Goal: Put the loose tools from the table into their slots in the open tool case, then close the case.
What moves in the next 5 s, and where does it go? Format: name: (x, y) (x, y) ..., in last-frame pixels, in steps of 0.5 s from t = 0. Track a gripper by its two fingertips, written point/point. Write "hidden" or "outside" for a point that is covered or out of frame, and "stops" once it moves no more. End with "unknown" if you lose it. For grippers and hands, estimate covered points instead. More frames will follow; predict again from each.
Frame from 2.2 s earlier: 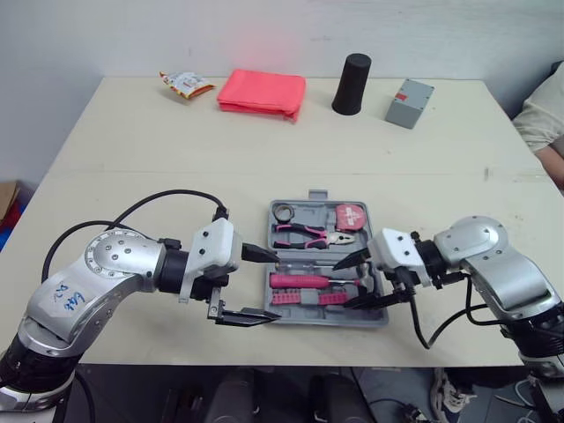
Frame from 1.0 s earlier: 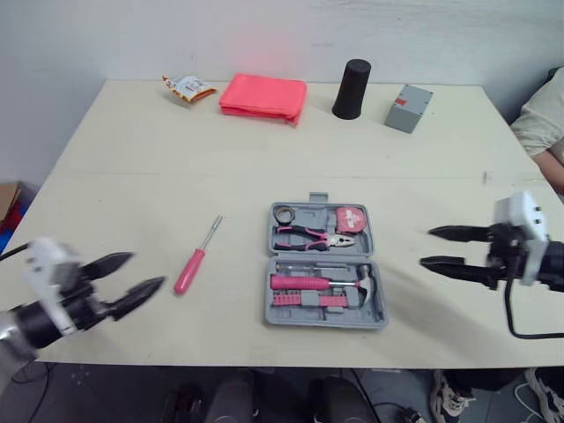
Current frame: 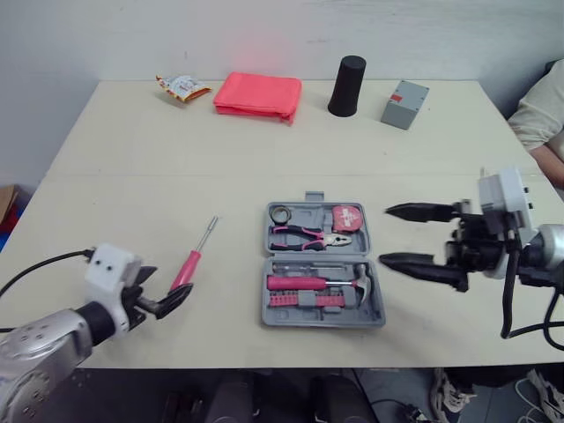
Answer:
pink-handled screwdriver: (194, 260) (199, 256) (259, 226) (316, 296) (327, 314) (326, 314) (324, 314) (324, 314) (324, 315) (324, 315) (324, 321)
left gripper: (157, 268)/(193, 285) (184, 268)/(202, 270) (238, 228)/(247, 242) (292, 287)/(297, 302) (303, 304)/(307, 320) (313, 304)/(316, 314) (324, 300)/(327, 303) (329, 268)/(331, 272) (313, 251)/(314, 255) (264, 256)/(265, 259) (277, 261)/(276, 264)
right gripper: (385, 211)/(378, 258) (342, 214)/(342, 271) (365, 249)/(371, 302) (395, 277)/(401, 328) (400, 280)/(406, 332) (396, 278)/(401, 330) (392, 277)/(396, 327) (393, 276)/(395, 324) (392, 271)/(392, 306) (386, 262)/(386, 264) (375, 263)/(376, 265)

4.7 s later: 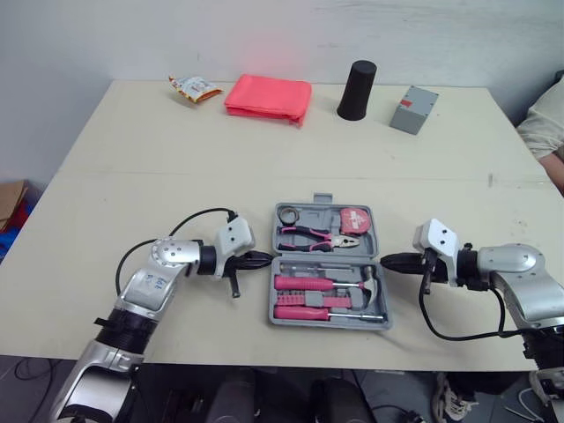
pink-handled screwdriver: (324, 315) (324, 326) (324, 326) (324, 326) (321, 315) (315, 293) (307, 291) (300, 289) hidden hidden hidden
grey tool case: (330, 265) (329, 276) (329, 276) (329, 276) (327, 263) (323, 238) (319, 246) (314, 256) (313, 268) (317, 264) (320, 260)
left gripper: (272, 256)/(273, 260) (279, 263)/(279, 267) (224, 229)/(248, 242) (279, 241)/(285, 245) (274, 231)/(278, 234) (268, 210)/(271, 213) (261, 216)/(264, 221) (234, 228)/(242, 237) (161, 257)/(183, 275) (201, 249)/(216, 261) (242, 240)/(249, 247)
right gripper: (380, 260)/(380, 263) (371, 264)/(374, 267) (415, 230)/(397, 253) (363, 238)/(362, 241) (367, 232)/(366, 235) (370, 215)/(369, 219) (373, 224)/(368, 228) (379, 240)/(370, 253) (396, 274)/(384, 316) (389, 272)/(381, 300) (381, 270)/(378, 284)

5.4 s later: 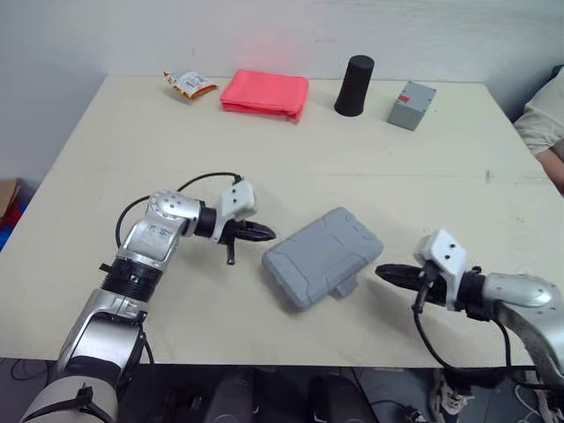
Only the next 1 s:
left gripper: (274, 234)/(276, 236) (302, 235)/(303, 238) (303, 236)/(304, 240)
right gripper: (375, 269)/(375, 271) (348, 289)/(347, 292) (336, 288)/(335, 291)

